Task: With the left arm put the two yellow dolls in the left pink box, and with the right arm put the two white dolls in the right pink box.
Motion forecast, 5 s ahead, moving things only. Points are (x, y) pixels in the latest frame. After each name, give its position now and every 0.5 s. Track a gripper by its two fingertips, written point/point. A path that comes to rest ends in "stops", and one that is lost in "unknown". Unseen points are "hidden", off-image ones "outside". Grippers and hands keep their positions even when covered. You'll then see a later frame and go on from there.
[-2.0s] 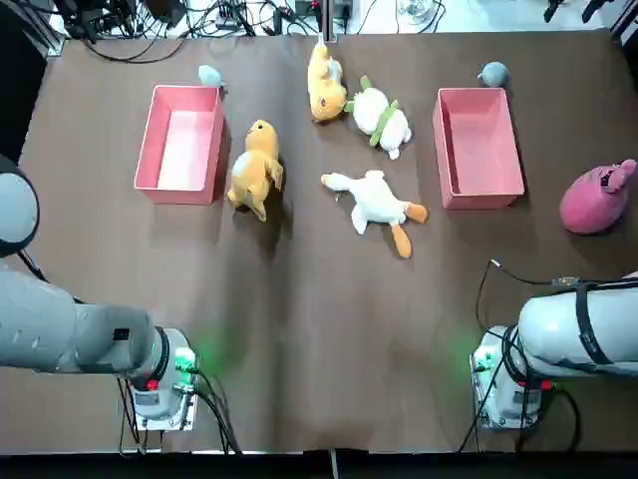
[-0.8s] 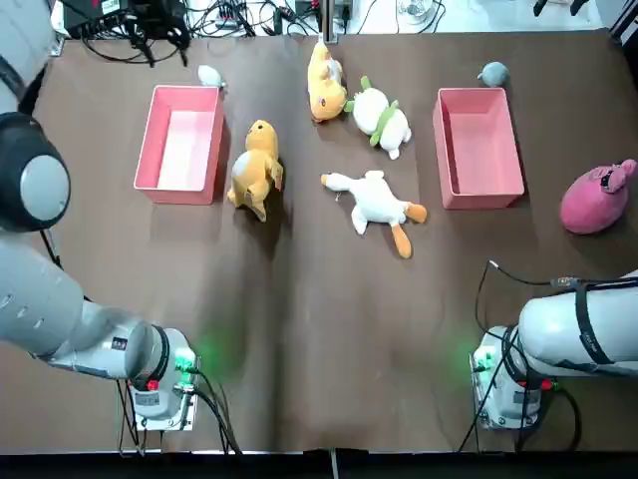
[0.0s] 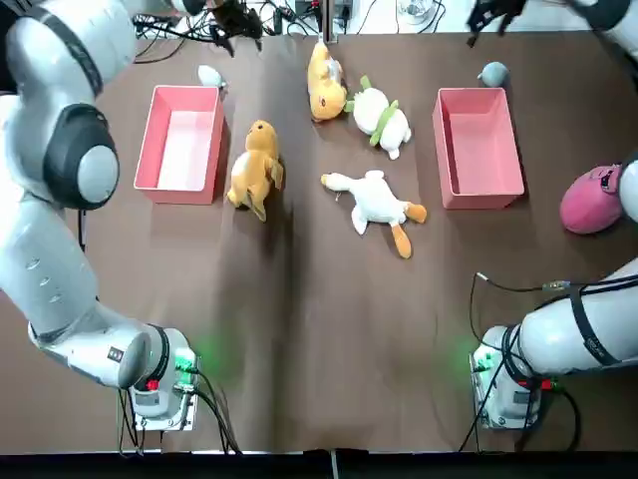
yellow plush doll: (325, 85) (325, 85) (325, 85) (325, 85) (324, 83) (311, 81) (290, 78) (270, 75) (215, 80) (183, 103) (172, 132)
white and green plush doll: (380, 118) (380, 118) (380, 118) (380, 118) (380, 118) (402, 120) (438, 122) (474, 124) (482, 148) (478, 165) (477, 166)
left gripper: (232, 56)/(260, 51) (281, 74)/(307, 70) (305, 88)/(327, 85) (311, 93)/(332, 91) (315, 91)/(328, 90) (304, 84)/(313, 83) (285, 73)/(293, 72) (265, 63)/(272, 62) (210, 63)/(217, 61) (176, 89)/(182, 87) (172, 98)/(185, 99)
right gripper: (471, 46)/(500, 35) (400, 95)/(413, 78) (372, 128)/(384, 108) (377, 126)/(387, 109) (381, 125)/(387, 114) (405, 126)/(410, 117) (445, 125)/(450, 117) (484, 125)/(489, 118) (492, 149)/(497, 142) (486, 168)/(493, 161) (485, 146)/(495, 132)

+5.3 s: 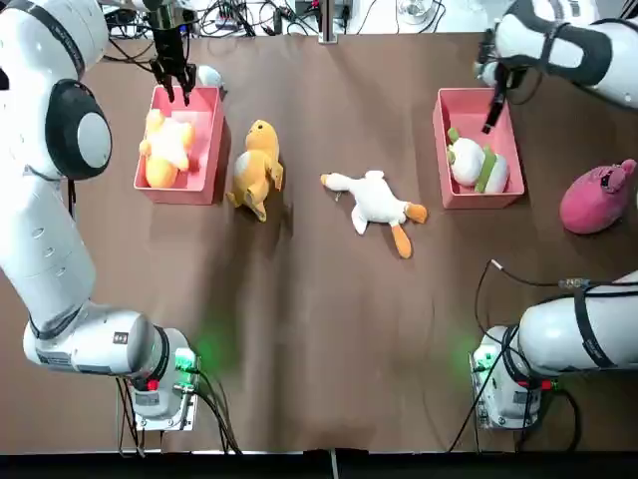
yellow plush doll: (166, 148) (179, 149) (181, 150) (181, 150) (181, 150) (181, 150) (180, 150) (175, 151) (172, 149) stops
yellow plush doll: (255, 171) (255, 171) (255, 171) (254, 172) (249, 169) (228, 157) (185, 146) (170, 146) (176, 137) (185, 138) (186, 138)
white plush duck with orange feet: (377, 204) (377, 204) (377, 204) (377, 204) (389, 181) (435, 133) (474, 121) (483, 132) stops
left gripper: (171, 102)/(187, 105) (225, 109)/(248, 111) (248, 128)/(272, 128) (249, 137)/(270, 139) (243, 131)/(256, 131) (222, 112)/(232, 111) (184, 101)/(194, 102) (173, 105)/(184, 105) (179, 97)/(189, 97) (180, 103)/(198, 105) (171, 97)/(201, 98)
right gripper: (485, 133)/(496, 115) (415, 168)/(424, 150) (376, 204)/(386, 183) (373, 206)/(380, 192) (383, 177)/(390, 167) (431, 126)/(437, 119) (474, 113)/(480, 106) (479, 128)/(484, 121) (471, 137)/(478, 130) (472, 125)/(488, 112) (494, 83)/(519, 69)

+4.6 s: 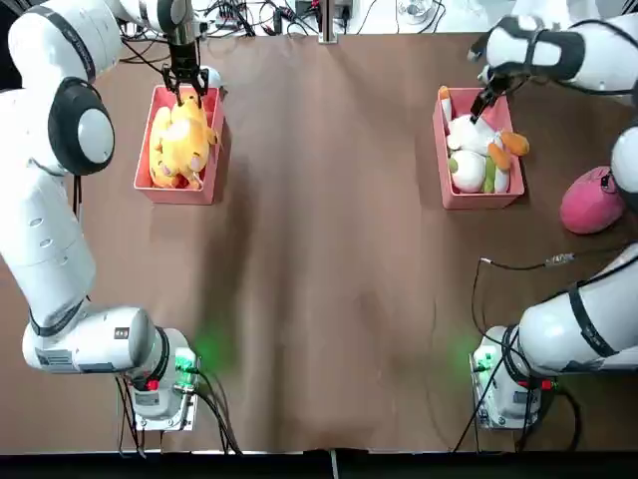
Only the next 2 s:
left gripper: (180, 105)/(200, 107) (164, 88)/(195, 89) (126, 49)/(163, 50) (91, 45)/(131, 40) (82, 51)/(124, 46)
right gripper: (473, 122)/(490, 108) (497, 78)/(524, 65) (513, 52)/(548, 49) (530, 37)/(567, 35) (530, 31)/(568, 30)

